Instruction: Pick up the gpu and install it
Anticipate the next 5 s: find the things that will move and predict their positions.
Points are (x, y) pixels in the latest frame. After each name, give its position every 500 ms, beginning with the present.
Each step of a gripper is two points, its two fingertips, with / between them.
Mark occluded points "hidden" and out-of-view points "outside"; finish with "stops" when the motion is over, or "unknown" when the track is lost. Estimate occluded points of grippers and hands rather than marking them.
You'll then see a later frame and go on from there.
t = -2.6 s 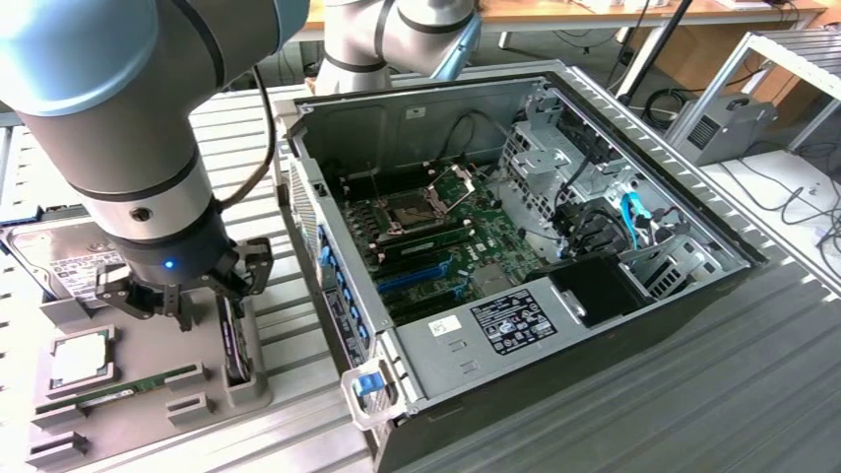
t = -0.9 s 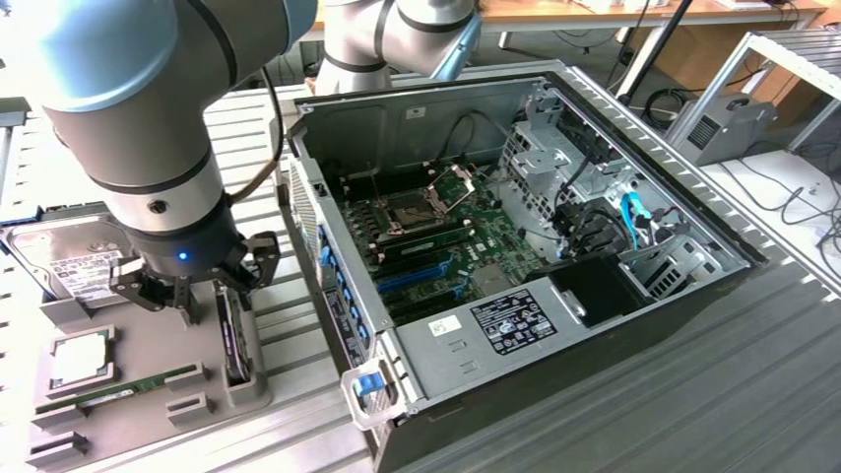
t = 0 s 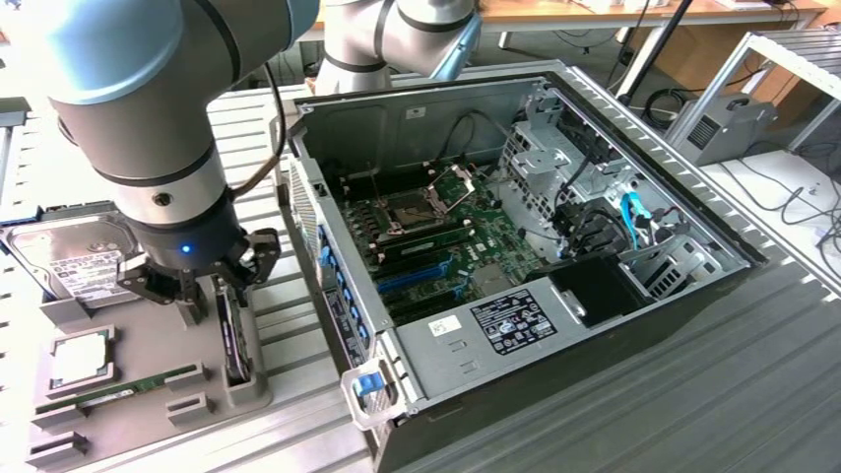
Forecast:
gripper: (247, 300)/(202, 310) (235, 302)/(215, 307) (234, 301)/(215, 305) (234, 299)/(215, 304) (233, 294)/(213, 298) (230, 283)/(210, 288) (228, 275)/(208, 280) (227, 274)/(207, 278) (227, 274)/(207, 278) (232, 272)/(202, 278) (237, 269)/(197, 278)

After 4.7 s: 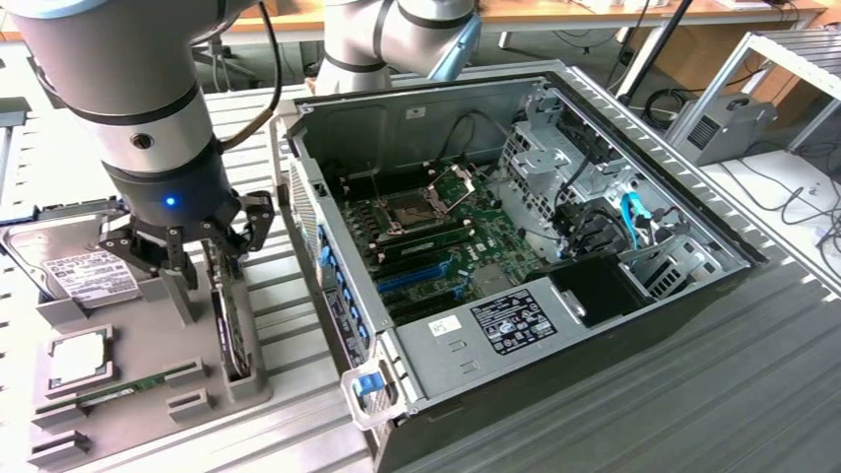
gripper: (234, 271)/(200, 278) (237, 269)/(196, 278) (238, 275)/(198, 284) (239, 281)/(199, 291) (239, 286)/(199, 295) (239, 291)/(199, 300) (240, 297)/(200, 307) (241, 301)/(202, 311) (241, 300)/(202, 310) (233, 301)/(210, 307) (229, 301)/(213, 305)

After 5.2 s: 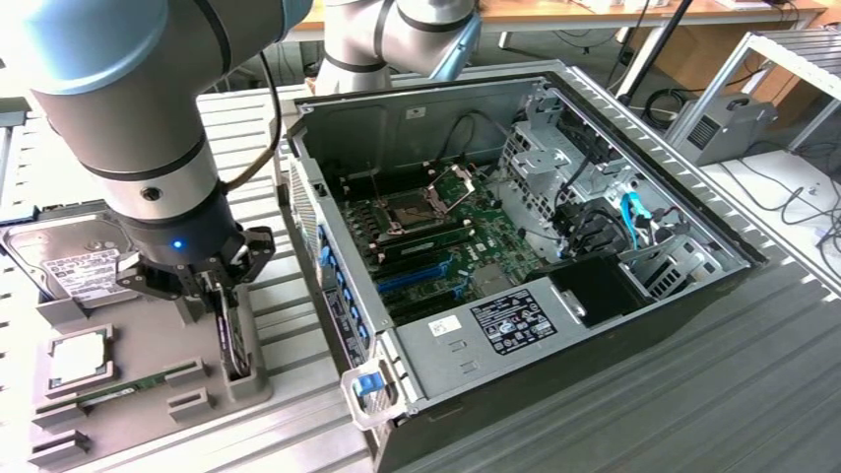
graphics card: (229, 326) (227, 325) (225, 322) (223, 317) (222, 312) (220, 305) (217, 292) (215, 283) stops
grey parts tray: (145, 352) (143, 353) (142, 353) (142, 353) (145, 351) (148, 346) (151, 334) (150, 326) stops
silver hard drive: (75, 260) (74, 260) (74, 260) (74, 260) (74, 259) (74, 257) (75, 248) (76, 240) stops
square CPU chip: (78, 359) (77, 359) (76, 359) (76, 359) (78, 357) (81, 354) (84, 344) (84, 335) stops
green RAM stick: (118, 390) (116, 391) (116, 392) (116, 392) (119, 389) (124, 384) (129, 371) (129, 361) stops
gripper: (229, 300)/(213, 304) (229, 300)/(212, 304) (229, 296)/(212, 300) (227, 291)/(211, 295) (226, 286)/(209, 290) (224, 279)/(208, 282) (220, 260)/(204, 263) stops

